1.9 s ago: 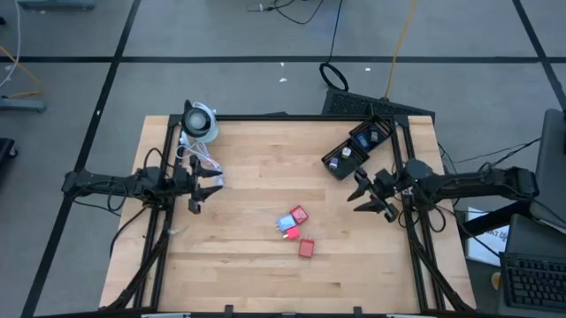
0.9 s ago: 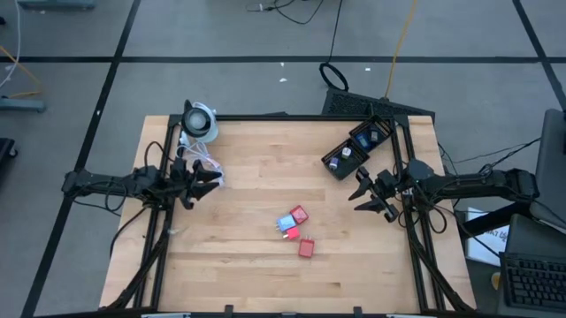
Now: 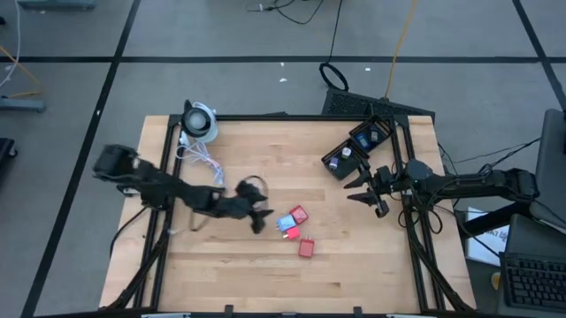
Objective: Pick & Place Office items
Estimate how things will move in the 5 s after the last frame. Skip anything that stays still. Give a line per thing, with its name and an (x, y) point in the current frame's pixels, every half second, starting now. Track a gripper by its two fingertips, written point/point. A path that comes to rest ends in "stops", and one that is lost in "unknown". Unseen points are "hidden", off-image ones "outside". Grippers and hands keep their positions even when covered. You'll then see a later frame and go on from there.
light blue charger: (286, 223) (285, 222) (282, 217) (278, 214) (279, 215) (279, 212) (282, 196) (288, 182) (291, 178) stops
robot's left gripper: (267, 198)/(273, 210) (288, 217)/(292, 233) (280, 209)/(284, 224) (275, 205)/(281, 219) (274, 205)/(280, 219) (275, 208)/(278, 219) (276, 188)/(279, 200) (288, 171)/(290, 183) stops
robot's right gripper: (348, 194)/(345, 186) (346, 190)/(344, 182) (346, 191)/(343, 183) (345, 192)/(343, 183) (345, 192)/(342, 184) (345, 192)/(342, 184) (340, 187)/(339, 179) (330, 178)/(331, 172) (311, 179)/(311, 171) (293, 183)/(293, 172) (290, 182)/(290, 174)

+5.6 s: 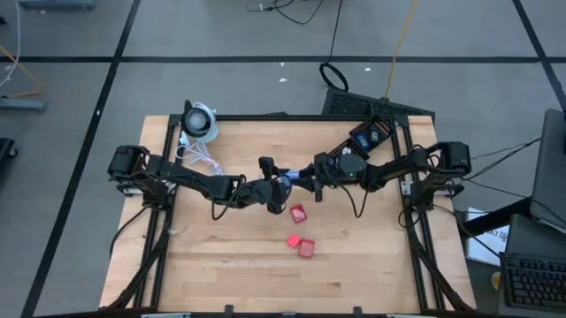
light blue charger: (291, 178) (291, 179) (310, 177) (324, 176) (338, 173) (345, 162) (352, 153) stops
robot's left gripper: (290, 168)/(292, 182) (279, 169)/(282, 184) (254, 172)/(255, 188) (232, 171)/(232, 187) (225, 171)/(226, 186) stops
robot's right gripper: (290, 180)/(290, 175) (293, 180)/(292, 176) (310, 177)/(309, 172) (331, 175)/(330, 169) (337, 177)/(336, 171) (340, 165)/(342, 160) (353, 152)/(357, 148) (356, 150)/(361, 146) (356, 149)/(361, 146) (353, 148)/(361, 141) (335, 156)/(340, 147)

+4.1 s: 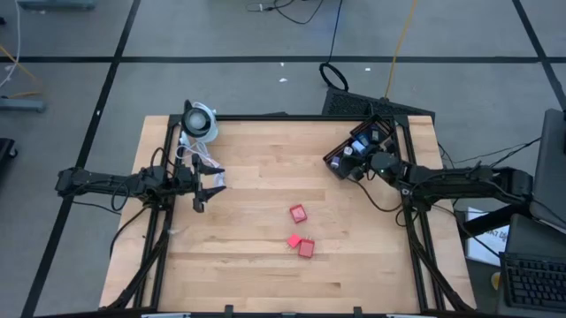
robot's left gripper: (225, 171)/(227, 187) (225, 171)/(227, 187) (225, 171)/(227, 187) (222, 167)/(222, 183) (221, 166)/(220, 181) (219, 158)/(220, 170) stops
robot's right gripper: (356, 150)/(361, 145) (351, 146)/(360, 139) (333, 164)/(336, 155) (344, 212)/(336, 201) (333, 208)/(329, 195) (329, 193)/(328, 180) (331, 204)/(329, 190) (315, 240)/(315, 222) (301, 266)/(301, 247) (304, 255)/(305, 237) (307, 253)/(309, 236)

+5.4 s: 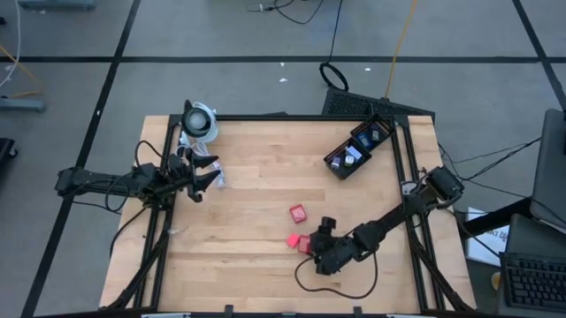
large red charger: (306, 245) (307, 238) (325, 199) (340, 163) (343, 164) stops
robot's right gripper: (307, 252)/(309, 237) (309, 246)/(309, 231) (326, 207)/(329, 192) (337, 170)/(345, 159) (343, 169)/(352, 159) (342, 171)/(352, 159) (324, 175)/(330, 164) (321, 188)/(324, 174) (320, 209)/(319, 193) (308, 223)/(306, 207) (295, 224)/(294, 205)

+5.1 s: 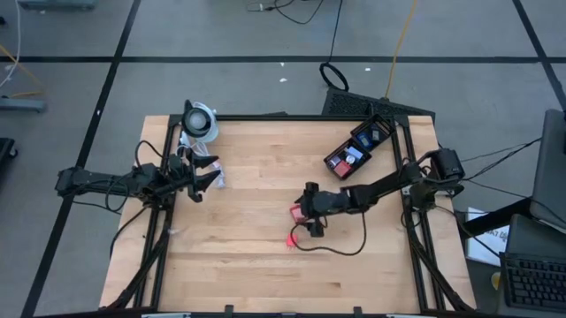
robot's right gripper: (294, 221)/(293, 202) (298, 224)/(294, 207) (296, 222)/(294, 204) (303, 218)/(301, 200) (303, 220)/(299, 203) (302, 223)/(299, 205) (303, 220)/(300, 200) stops

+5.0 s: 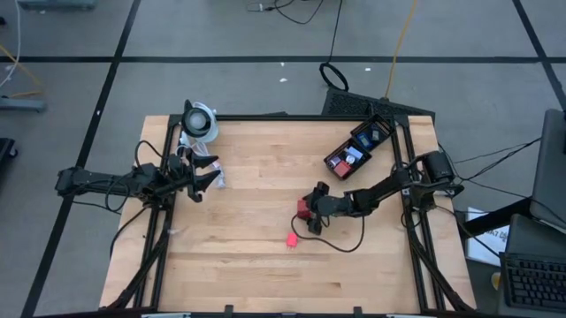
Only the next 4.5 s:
large red charger: (304, 209) (303, 208) (307, 199) (322, 177) (339, 157) stops
robot's right gripper: (297, 216)/(301, 199) (296, 215)/(299, 201) (295, 212)/(297, 197) (318, 176)/(326, 162) (336, 161)/(345, 150) (337, 160)/(347, 148) (336, 159)/(347, 147) (317, 171)/(323, 160) (310, 224)/(309, 207) (292, 249)/(292, 231)

